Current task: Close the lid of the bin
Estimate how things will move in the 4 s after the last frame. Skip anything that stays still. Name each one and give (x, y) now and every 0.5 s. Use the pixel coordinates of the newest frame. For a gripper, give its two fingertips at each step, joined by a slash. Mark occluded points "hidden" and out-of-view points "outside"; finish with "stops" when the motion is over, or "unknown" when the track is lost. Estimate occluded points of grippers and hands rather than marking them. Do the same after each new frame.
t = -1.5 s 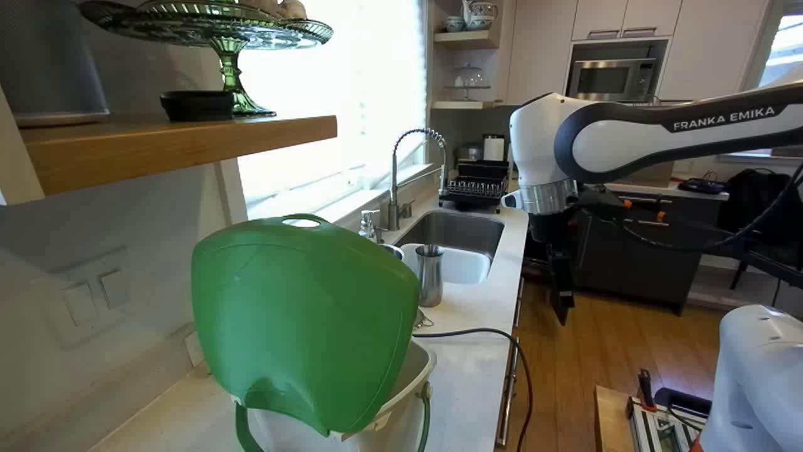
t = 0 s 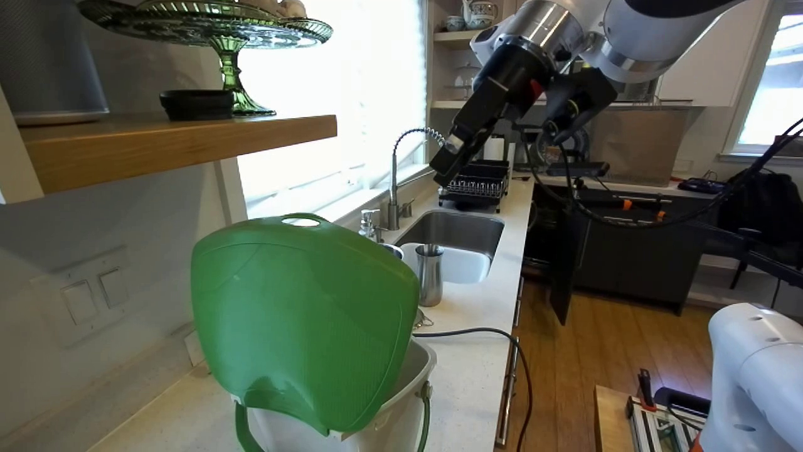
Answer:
green bin lid: (305, 320) (305, 320) (305, 320) (308, 322) (324, 330) (330, 348) (335, 365) stops
black robot gripper: (434, 168)/(443, 185) (394, 204)/(407, 216) (358, 239)/(375, 245) (358, 260)/(375, 253) (370, 253)/(381, 246) (413, 233)/(420, 229) (455, 212)/(460, 211) (465, 215)/(470, 213) (470, 216)/(476, 213)

